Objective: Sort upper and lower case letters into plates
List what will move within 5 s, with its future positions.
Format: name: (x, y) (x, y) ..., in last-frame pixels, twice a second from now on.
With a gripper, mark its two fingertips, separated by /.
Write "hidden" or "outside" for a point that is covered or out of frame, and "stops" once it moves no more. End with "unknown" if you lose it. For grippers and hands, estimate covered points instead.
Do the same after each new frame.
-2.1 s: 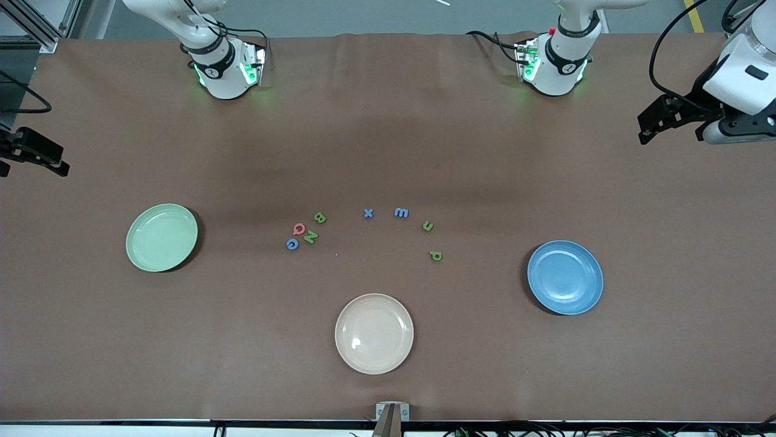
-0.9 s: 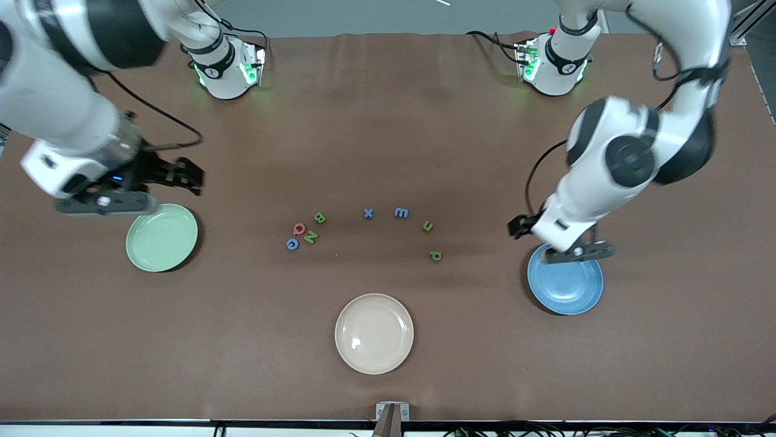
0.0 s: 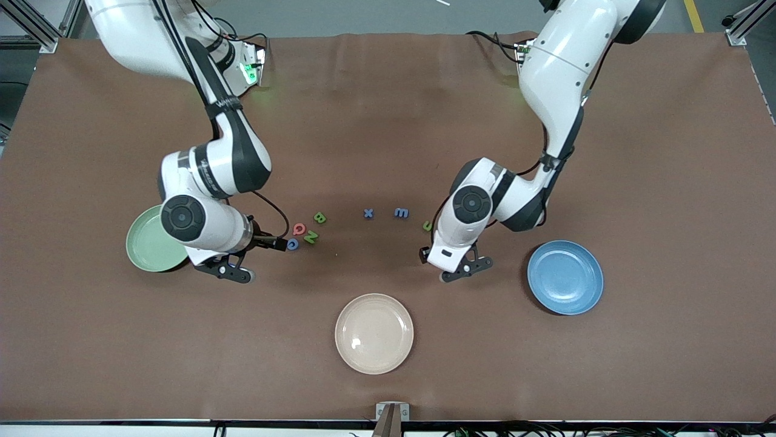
robot's left gripper: (429, 260)/(454, 252) (426, 261)/(445, 253) (430, 258)/(440, 253) (516, 282)/(527, 276) (563, 284)/(574, 276) (512, 278)/(540, 261) (434, 251)/(457, 231) (420, 236)/(435, 219) (425, 232)/(431, 226) (503, 270)/(509, 263) (555, 280)/(567, 271)
robot's right gripper: (247, 235)/(280, 245) (263, 234)/(289, 249) (275, 237)/(298, 251) (281, 239)/(299, 249) (287, 241)/(299, 248) (288, 242)/(298, 247) (239, 239)/(251, 242) (148, 240)/(160, 240) (141, 235)/(153, 234) (152, 225)/(163, 225) (152, 223)/(164, 223)

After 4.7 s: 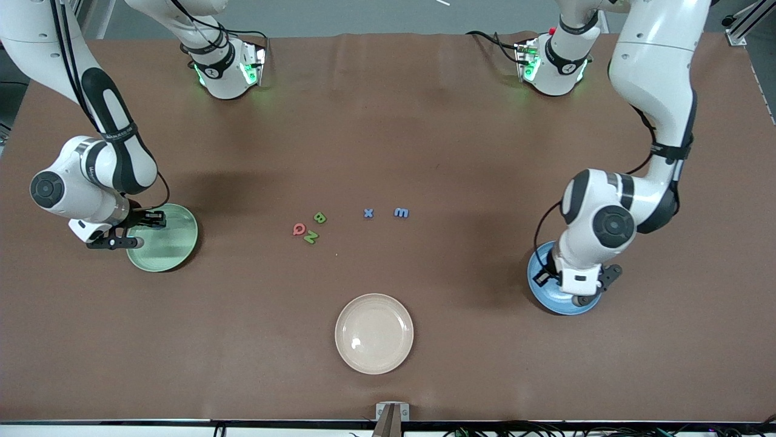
blue letter m: (401, 212) (401, 212) (401, 212) hidden hidden hidden hidden hidden hidden hidden (578, 273)
robot's left gripper: (541, 278)/(548, 272) (536, 280)/(558, 263) (438, 239)/(459, 217) (405, 229)/(419, 207) (399, 222)/(408, 206) (400, 220)/(406, 208) (426, 242)/(430, 234) (522, 272)/(528, 264) (571, 280)/(579, 271) (478, 268)/(503, 247) (402, 233)/(418, 210)
robot's right gripper: (151, 224)/(163, 224) (148, 223)/(169, 222) (176, 217)/(207, 222) (245, 208)/(274, 218) (275, 212)/(303, 223) (278, 218)/(305, 228) (280, 218)/(307, 229) (282, 220)/(306, 230) (288, 224)/(302, 229) (290, 225)/(300, 229) (241, 229)/(253, 231)

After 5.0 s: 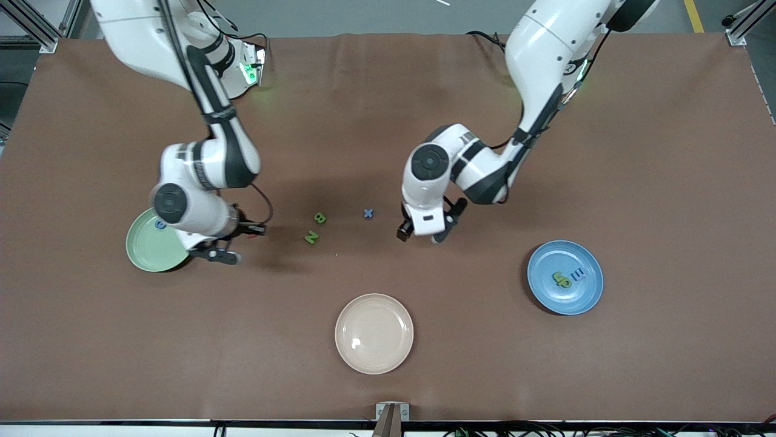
red letter Q: hidden (155, 232) (160, 230) (171, 229) (178, 230) stops
blue letter x: (369, 214) hidden hidden hidden hidden hidden hidden (581, 289) stops
robot's left gripper: (407, 235)/(424, 212) (372, 223)/(381, 201) (366, 221)/(373, 201) (363, 215)/(367, 204) (388, 238)/(391, 230) (499, 277)/(504, 270) (566, 283)/(576, 273) (578, 294)/(608, 272) (631, 233)/(674, 216) (674, 187)/(727, 178) (682, 170)/(737, 163)
robot's right gripper: (250, 228)/(261, 231) (172, 228)/(184, 228) (152, 228)/(163, 227) (168, 228)/(179, 226) (167, 229)/(187, 226) (180, 220)/(210, 217) (263, 209)/(293, 219) (288, 221)/(315, 236) (294, 229)/(319, 245) (301, 234)/(319, 246) (308, 238)/(318, 245)

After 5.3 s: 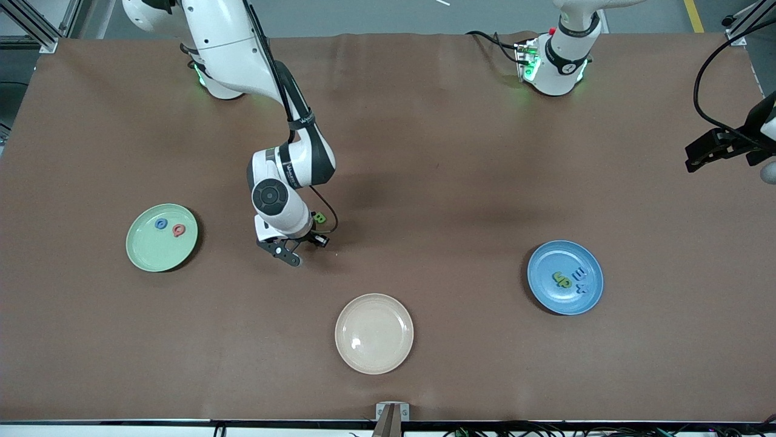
robot's left gripper: (691, 168)/(747, 162) (686, 168)/(741, 164) (676, 170)/(727, 167) (675, 174)/(726, 172) stops
robot's right gripper: (308, 236)/(318, 241) (261, 234)/(272, 238) (163, 245)/(175, 244) (123, 245)/(135, 243) (140, 251)/(152, 249) (143, 253)/(157, 251) (145, 254)/(175, 248) (185, 219)/(217, 221) (263, 186)/(296, 195) (297, 187)/(326, 198) (305, 200)/(330, 213)

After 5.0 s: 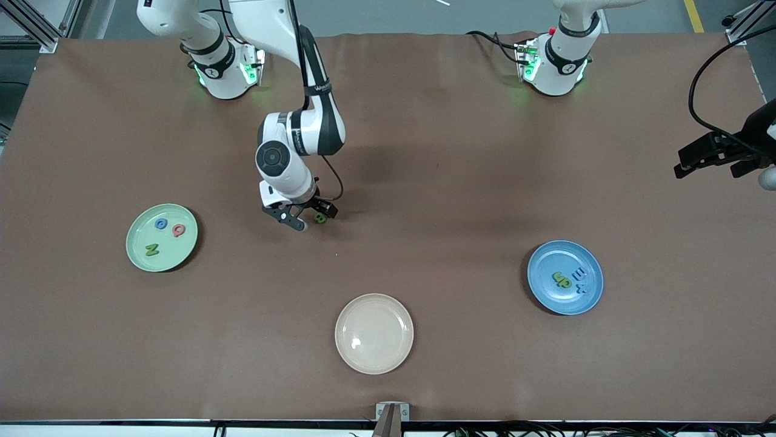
green letter B: (320, 217) (320, 217) (320, 217) (319, 221) (318, 226) (317, 226) (312, 229) (307, 233) (304, 234) hidden hidden
robot's right gripper: (305, 200)/(330, 213) (311, 204)/(335, 216) (314, 207)/(333, 217) (319, 211)/(329, 217) (321, 213)/(326, 216) (320, 213)/(327, 217) (310, 219)/(318, 223) (307, 223)/(316, 228) (298, 229)/(309, 234) (298, 231)/(306, 234) (283, 224)/(291, 227)

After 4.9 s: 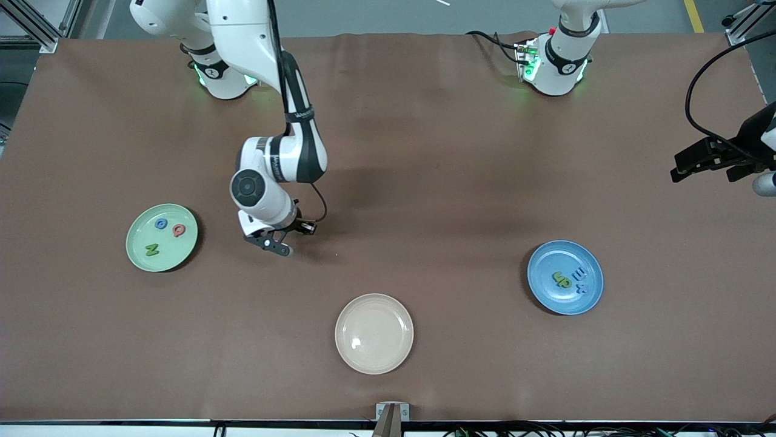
robot's left gripper: (675, 178)/(727, 177) (677, 179)/(729, 178) (676, 180)/(728, 179) (679, 183)/(731, 182) (684, 190)/(737, 188) (704, 197)/(757, 193) (715, 199)/(768, 193) (717, 199)/(771, 193) (716, 197)/(771, 191) (692, 189)/(745, 186) (668, 181)/(719, 181)
robot's right gripper: (298, 227)/(306, 231) (188, 232)/(198, 232) (153, 245)/(162, 243) (164, 252)/(173, 250) (155, 255)/(178, 250) (127, 226)/(163, 221) (86, 189)/(133, 184) (57, 187)/(106, 184) (64, 192)/(113, 193) (42, 201)/(89, 200) outside/(45, 161)

